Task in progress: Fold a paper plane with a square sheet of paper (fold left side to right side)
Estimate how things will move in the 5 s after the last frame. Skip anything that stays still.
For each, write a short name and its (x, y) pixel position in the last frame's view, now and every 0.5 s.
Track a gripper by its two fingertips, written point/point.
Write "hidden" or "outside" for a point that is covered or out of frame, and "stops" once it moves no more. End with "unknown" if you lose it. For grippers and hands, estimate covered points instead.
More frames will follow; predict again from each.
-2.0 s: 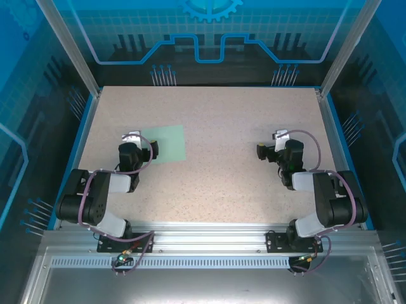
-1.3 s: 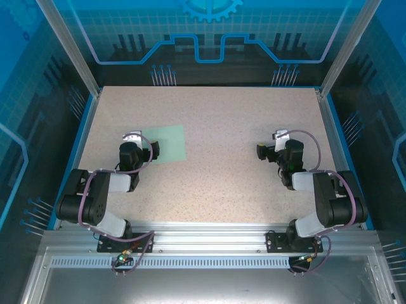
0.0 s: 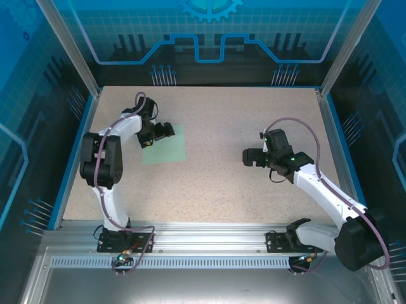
green square paper: (163, 144) (164, 146) (181, 151) (203, 160) (207, 161) (207, 161) (207, 161) (207, 160) (205, 159) (210, 153) (217, 147)
robot's left gripper: (152, 144)/(170, 136) (162, 151)/(181, 145) (180, 156)/(199, 152) (205, 167)/(225, 162) (190, 163)/(209, 156) (189, 172)/(207, 164) (188, 173)/(206, 165) (189, 173)/(206, 165) (182, 165)/(199, 156) (173, 153)/(187, 144) (186, 139)/(195, 137)
robot's right gripper: (247, 155)/(270, 155) (250, 158)/(272, 158) (252, 159)/(275, 158) (251, 163)/(273, 163) (236, 151)/(254, 151) (216, 144)/(234, 144) (214, 148)/(231, 147) (208, 153)/(221, 152) (209, 158)/(213, 157) (222, 144)/(225, 145) (233, 137)/(234, 138)

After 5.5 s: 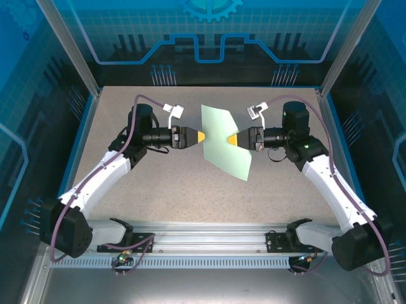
green square paper: (224, 141) (222, 143) (220, 146) (214, 167) (212, 164) (216, 163) (218, 163) stops
robot's left gripper: (197, 135)/(204, 137) (205, 139)/(208, 142) (206, 143)/(206, 143) (203, 166)/(203, 166) (200, 160)/(201, 160) (202, 161)/(213, 157) (211, 160)/(223, 155) (214, 160)/(225, 155) (213, 160)/(223, 156) (208, 160)/(220, 156) (205, 165)/(217, 161)
robot's right gripper: (229, 140)/(229, 140) (228, 139)/(228, 140) (231, 142)/(238, 143) (237, 157)/(251, 159) (225, 165)/(231, 166) (225, 165)/(230, 166) (224, 164)/(229, 166) (226, 152)/(233, 156) (223, 154)/(227, 157) (226, 158)/(226, 158) (227, 160)/(229, 161)

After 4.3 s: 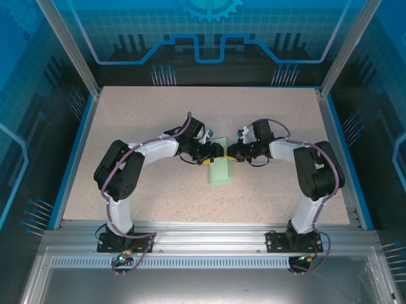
robot's left gripper: (213, 161)/(223, 157) (204, 163)/(217, 159) (205, 166)/(217, 163) stops
robot's right gripper: (224, 155)/(225, 156) (227, 159)/(228, 160) (227, 159)/(233, 162) (234, 160)/(242, 163) (235, 160)/(244, 163) (235, 159)/(245, 161) (236, 159)/(245, 162) (236, 159)/(245, 162) (235, 160)/(241, 163) (229, 167)/(230, 168) (227, 170)/(228, 170)

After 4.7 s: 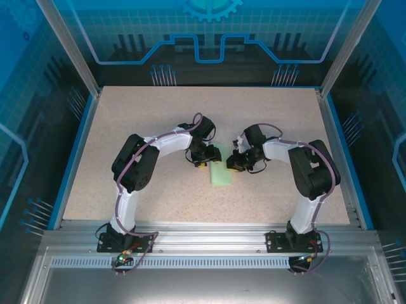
robot's left gripper: (206, 166)/(218, 163) (205, 165)/(218, 162) (214, 161)/(220, 159) (214, 167)/(219, 166) (211, 167)/(216, 166) (203, 164)/(207, 162) (216, 159)/(220, 158) (212, 158)/(216, 157) (205, 153)/(209, 152) (210, 157)/(215, 156) (212, 162)/(217, 161)

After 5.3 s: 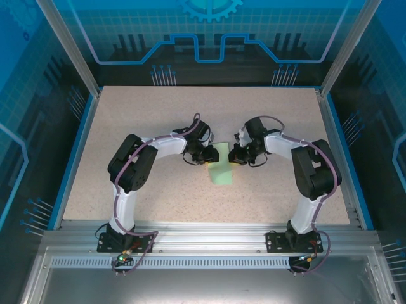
robot's left gripper: (213, 162)/(217, 162) (213, 163)/(217, 162) (214, 164)/(220, 163) (214, 170)/(220, 170) (214, 172)/(220, 172) (217, 178)/(223, 178) (220, 183)/(225, 184) (222, 188)/(227, 190) (217, 190)/(223, 192) (221, 179)/(227, 180) (221, 179)/(227, 180)
robot's right gripper: (229, 162)/(229, 162) (224, 156)/(224, 156) (224, 156)/(224, 156) (224, 156)/(224, 156) (224, 157)/(224, 157) (224, 157)/(224, 158) (224, 158)/(224, 158) (223, 158)/(224, 158) (223, 158)/(224, 158) (223, 158)/(224, 158) (230, 148)/(234, 149)

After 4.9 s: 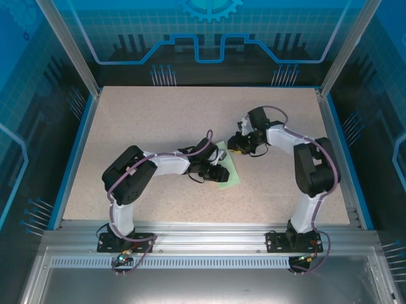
robot's left gripper: (221, 179)/(227, 180) (221, 179)/(227, 180) (220, 178)/(227, 179) (219, 170)/(226, 171) (218, 171)/(225, 172) (213, 167)/(222, 167) (212, 161)/(221, 161) (211, 156)/(221, 154) (209, 149)/(218, 147) (209, 149)/(218, 146) (204, 141)/(213, 138)
robot's right gripper: (227, 149)/(231, 151) (237, 180)/(238, 180) (234, 180)/(234, 181) stops

